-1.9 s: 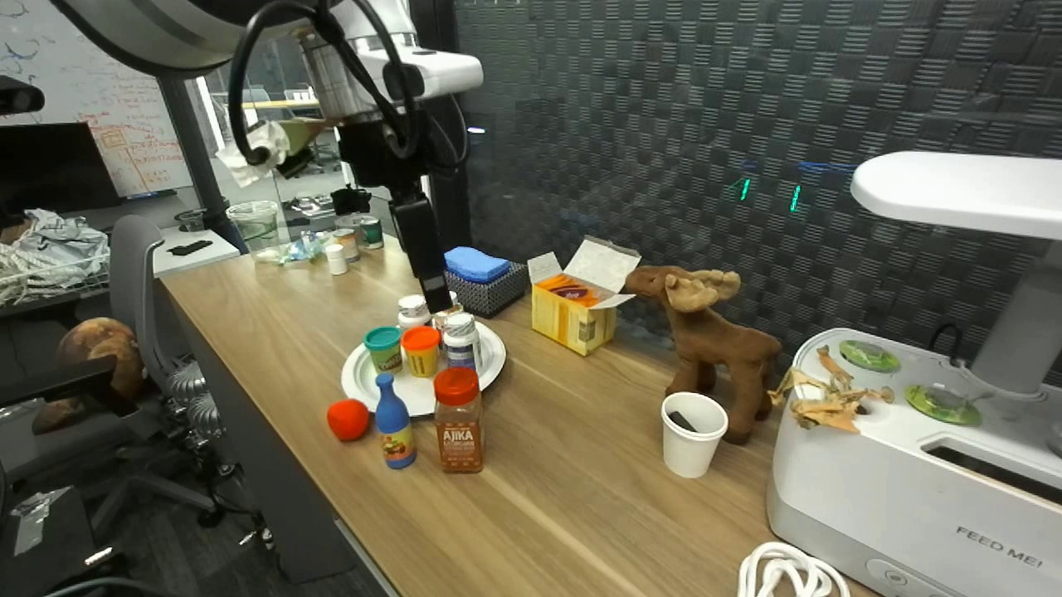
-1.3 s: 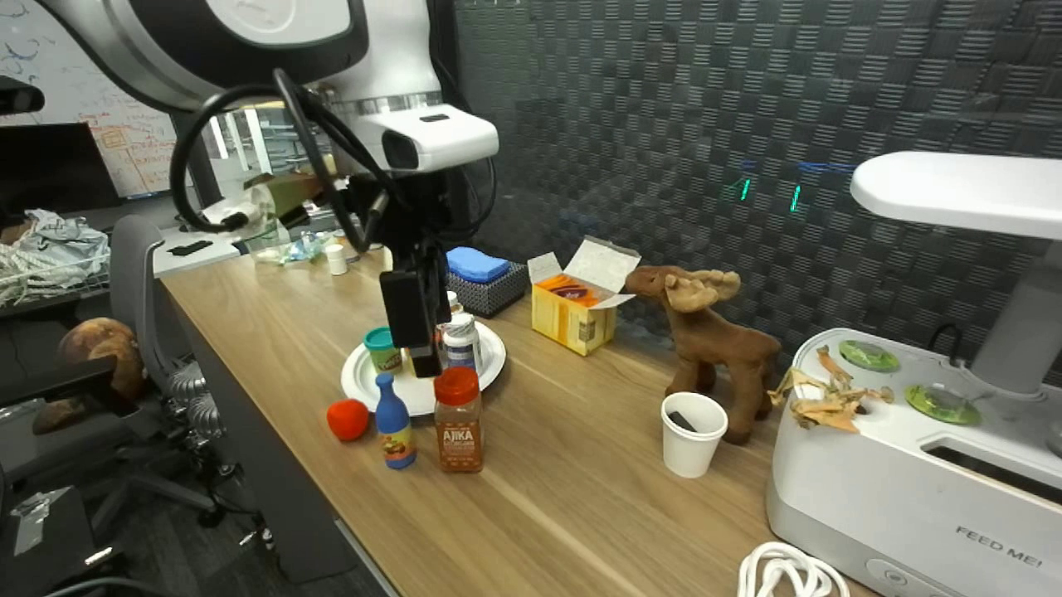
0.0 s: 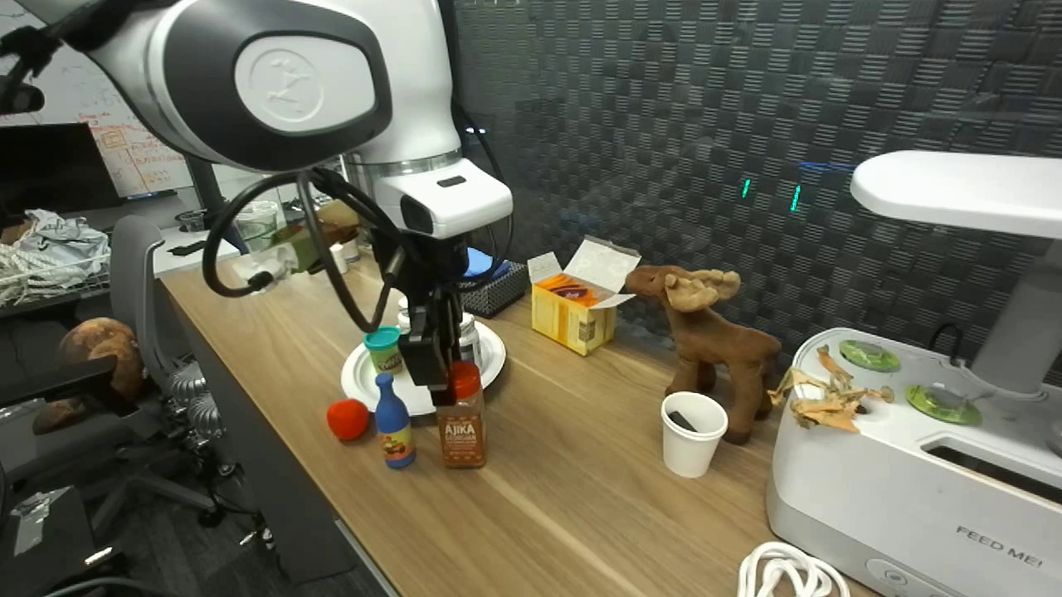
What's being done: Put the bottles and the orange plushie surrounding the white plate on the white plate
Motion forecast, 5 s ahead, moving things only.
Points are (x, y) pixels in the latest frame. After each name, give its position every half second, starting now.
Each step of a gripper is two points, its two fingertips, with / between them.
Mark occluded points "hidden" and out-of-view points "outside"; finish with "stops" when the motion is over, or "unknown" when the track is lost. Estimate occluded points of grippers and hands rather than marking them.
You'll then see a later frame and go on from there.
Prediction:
spice jar with red lid: (461, 416) (469, 366) (443, 333) (432, 354) stops
gripper: (446, 403)/(452, 374) (455, 348)/(456, 324) (429, 314)/(426, 296) (420, 341)/(418, 321) (417, 345)/(414, 325) (425, 344)/(416, 325) (430, 328)/(409, 297) (386, 337)/(377, 304) (365, 385)/(367, 340) (378, 396)/(388, 343) (371, 411)/(385, 357)

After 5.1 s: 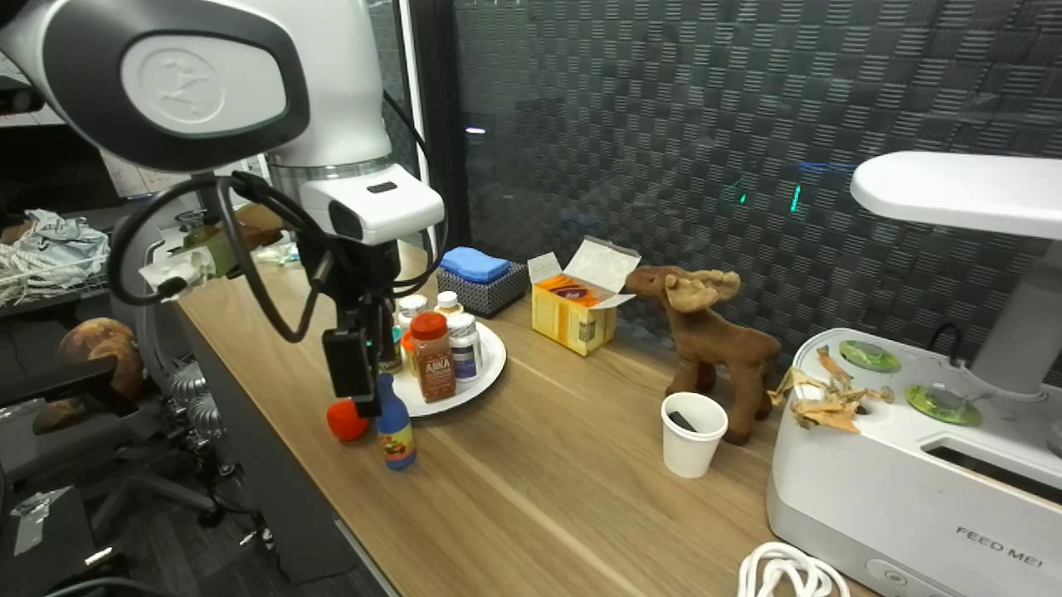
blue toy bottle: (393, 426) (393, 426) (394, 394) (395, 359) (386, 347) (376, 359) (379, 363) (387, 365) (399, 369) stops
gripper: (372, 413)/(385, 361) (380, 407)/(385, 388) (385, 397)/(387, 385) (386, 339)/(386, 331) (376, 325)/(375, 317) (366, 337)/(363, 328) (372, 342)/(369, 334) (381, 348)/(377, 341) (391, 352)/(382, 341) (393, 345)/(370, 321) (372, 346)/(354, 318)

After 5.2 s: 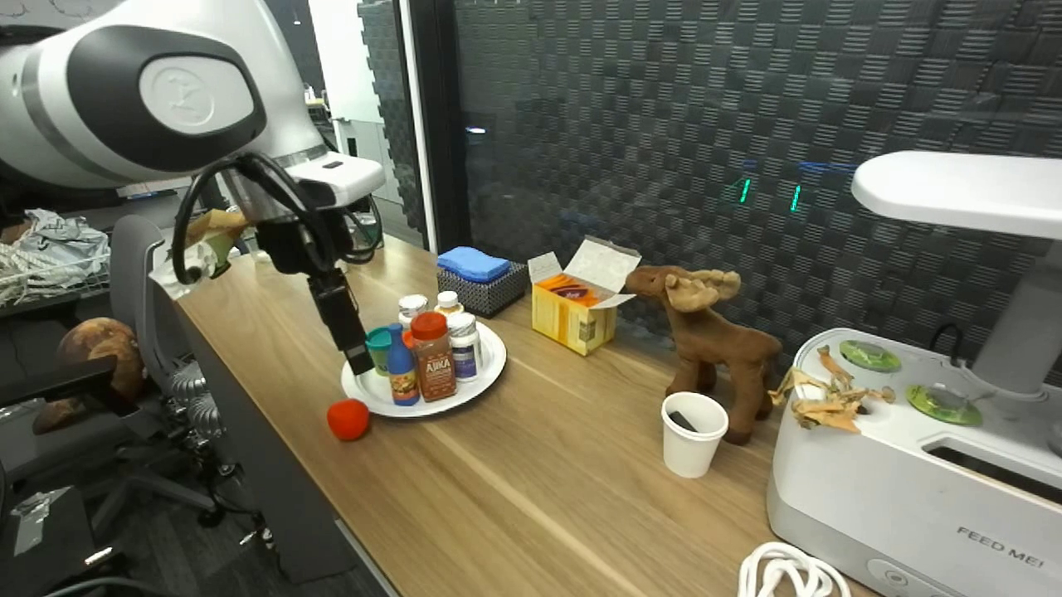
round orange plushie: (348, 420) (348, 420) (348, 420) (350, 420) (347, 421) (346, 419) (345, 406) (344, 389) (343, 371) (358, 364) (398, 373)
gripper: (365, 367)/(350, 334) (351, 407)/(338, 367) (340, 444)/(330, 399) (344, 450)/(329, 405) (355, 426)/(336, 390) (353, 426)/(342, 405) (361, 396)/(349, 376) (344, 387)/(332, 368) (356, 379)/(342, 363) (367, 371)/(352, 355) (365, 372)/(338, 343)

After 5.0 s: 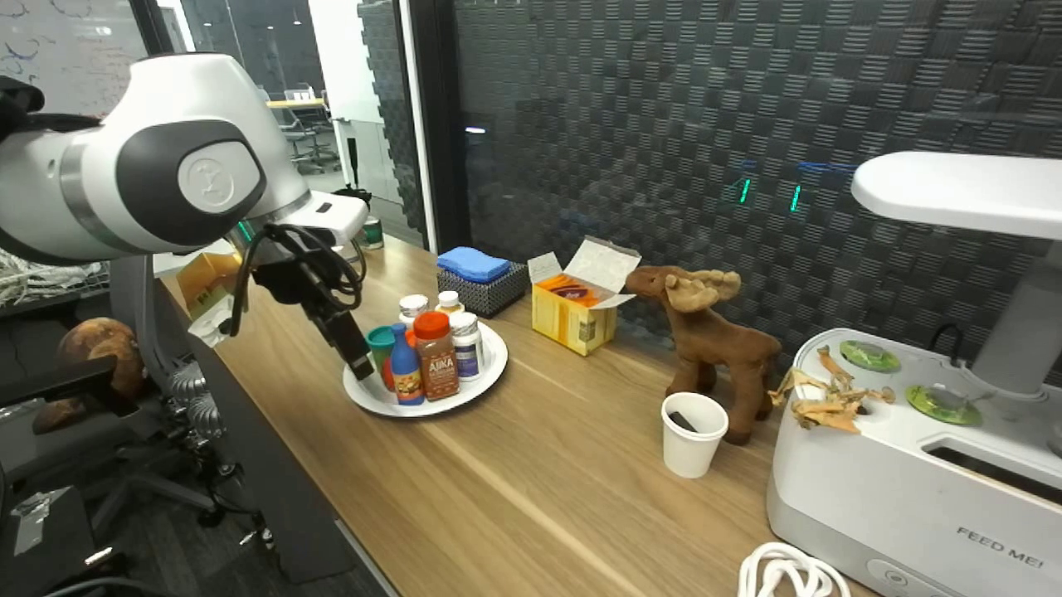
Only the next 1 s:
gripper: (365, 372)/(338, 343) (321, 337)/(292, 309) (337, 200)/(304, 187)

